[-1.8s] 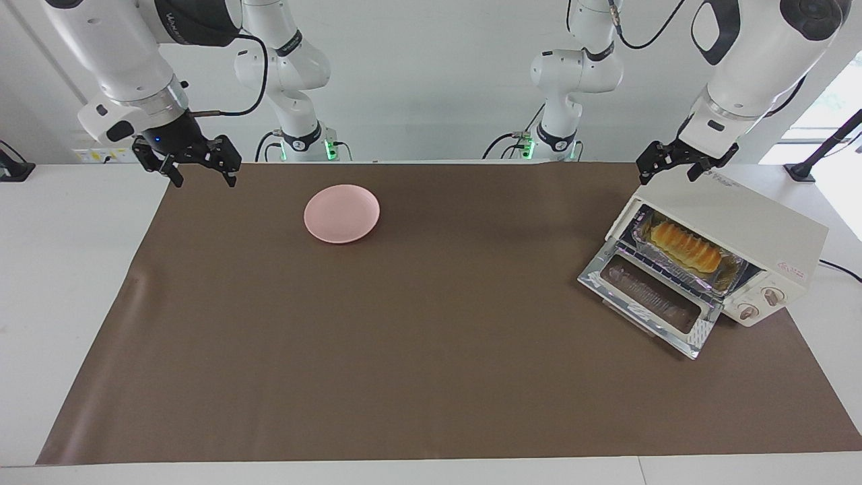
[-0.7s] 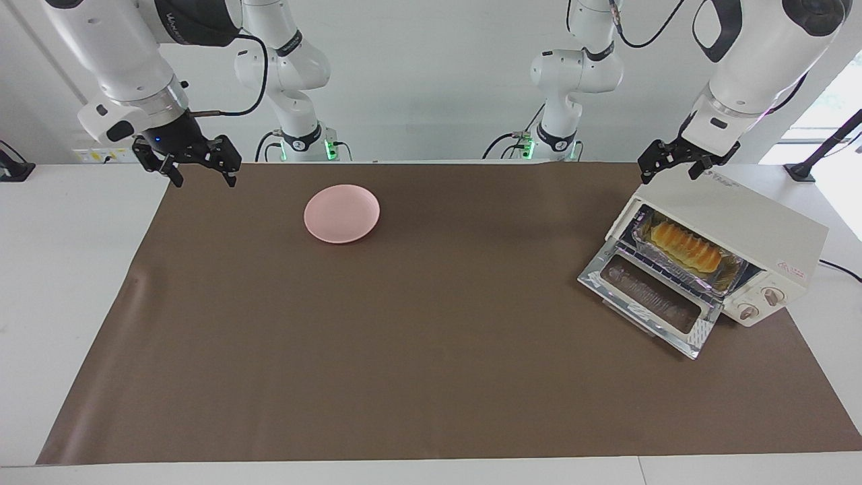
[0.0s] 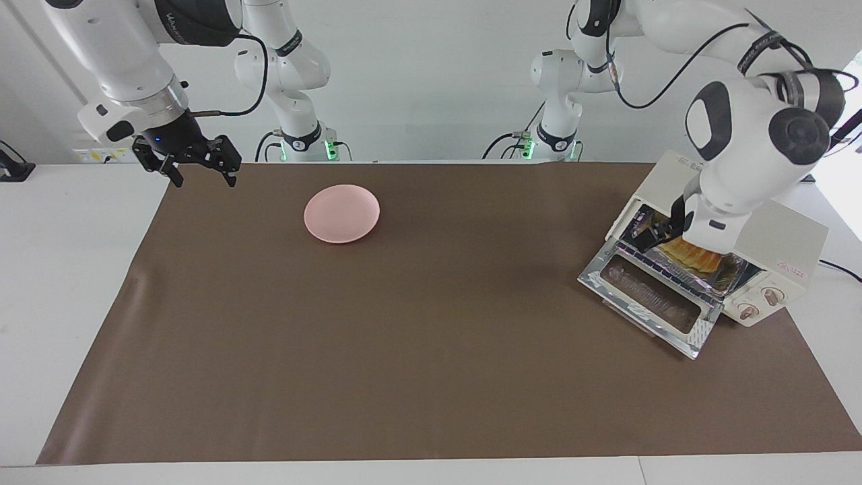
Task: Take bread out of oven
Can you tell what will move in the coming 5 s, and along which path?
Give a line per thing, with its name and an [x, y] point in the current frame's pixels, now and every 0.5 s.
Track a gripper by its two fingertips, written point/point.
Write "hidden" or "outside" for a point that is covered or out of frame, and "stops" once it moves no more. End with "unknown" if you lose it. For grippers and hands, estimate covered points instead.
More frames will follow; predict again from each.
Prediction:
ridged yellow bread: [686, 247] [686, 247] [686, 247] [686, 247] [686, 247] [685, 248] [664, 266] [591, 280] [492, 275] [450, 284] [443, 290]
foil tray: [686, 252] [686, 252] [686, 252] [686, 252] [686, 252] [685, 253] [662, 267] [589, 278] [491, 274] [446, 281] [438, 286]
robot's left gripper: [644, 250]/[682, 234] [659, 291]/[688, 265] [658, 285]/[685, 261] [655, 283]/[681, 260] [654, 283]/[677, 263] [663, 275]/[671, 269] [666, 281]/[666, 281] [541, 279]/[542, 279] [453, 270]/[454, 270] [417, 278]/[420, 278] [410, 275]/[446, 275]
robot's right gripper: [182, 183]/[231, 183] [182, 183]/[231, 183] [182, 183]/[231, 183] [182, 183]/[231, 183] [182, 183]/[231, 183] [182, 183]/[231, 183] [182, 183]/[231, 183] [182, 183]/[231, 183] [169, 182]/[218, 184] [176, 189]/[224, 190] [224, 225]/[272, 221]

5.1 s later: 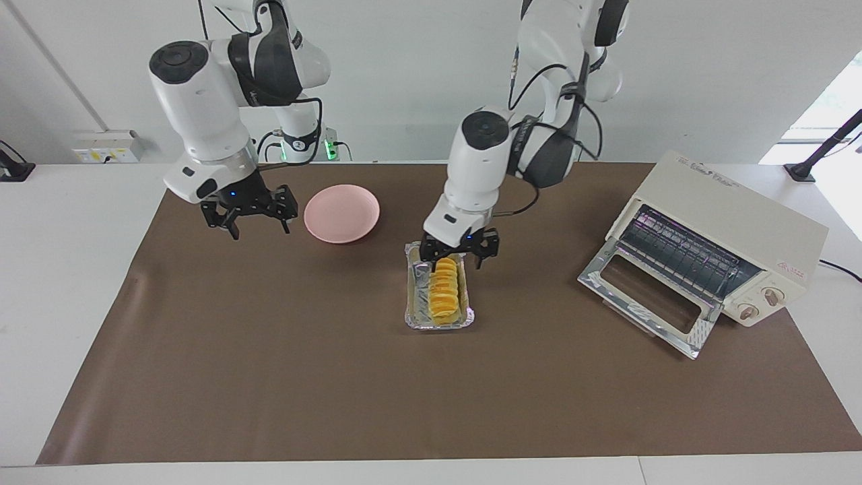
ridged yellow bread: [443, 290] [443, 290] [443, 290] [443, 290] [443, 290] [406, 296] [362, 304] [338, 309] stops
foil tray: [438, 286] [438, 286] [438, 286] [438, 286] [438, 286] [400, 293] [354, 301] [330, 307] stops
robot's left gripper: [434, 270]/[474, 267] [575, 245]/[616, 240] [649, 202]/[692, 203] [642, 172]/[685, 174] [644, 170]/[686, 173] [643, 173]/[686, 176] [633, 174]/[679, 178] stops
robot's right gripper: [238, 235]/[285, 230] [346, 255]/[388, 250] [392, 278]/[431, 276] [394, 285]/[428, 285] [407, 284]/[411, 284] [371, 293]/[372, 293] [296, 300]/[297, 300] [303, 304]/[303, 304] [289, 304]/[308, 300] [309, 296]/[349, 288] [310, 308]/[349, 302]

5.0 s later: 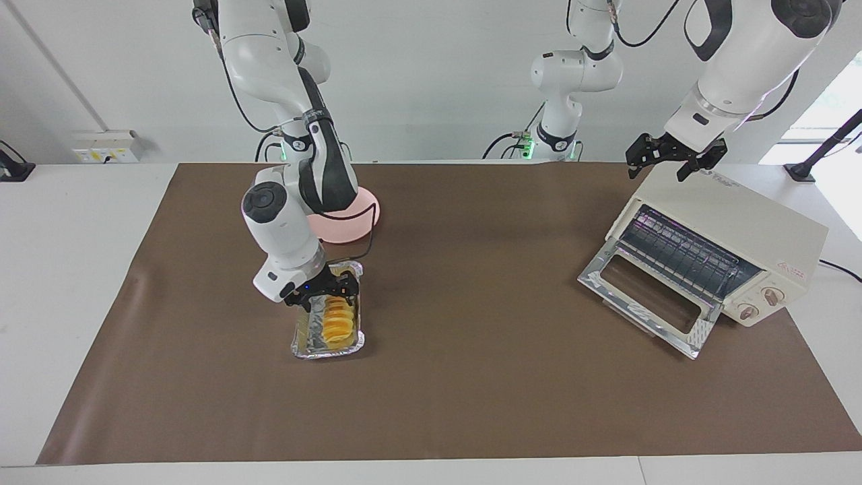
ridged yellow bread: [338, 311] [338, 311] [337, 312] [333, 296] [342, 247] [342, 213] stops
robot's right gripper: [310, 309]/[349, 303] [316, 307]/[351, 304] [326, 308]/[344, 307] [332, 295]/[336, 294] [338, 238]/[342, 238] [340, 203]/[344, 202] [337, 210]/[340, 210] [336, 213]/[341, 213] [320, 207]/[352, 204] [270, 175]/[312, 171] [210, 151]/[258, 150]

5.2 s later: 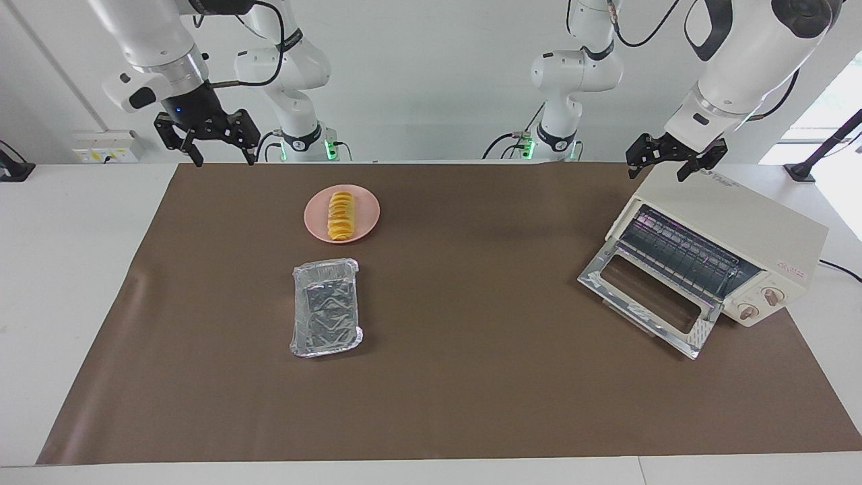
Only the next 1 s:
robot's right gripper: [202, 163]/[250, 162] [181, 174]/[230, 174] [173, 173]/[222, 174]

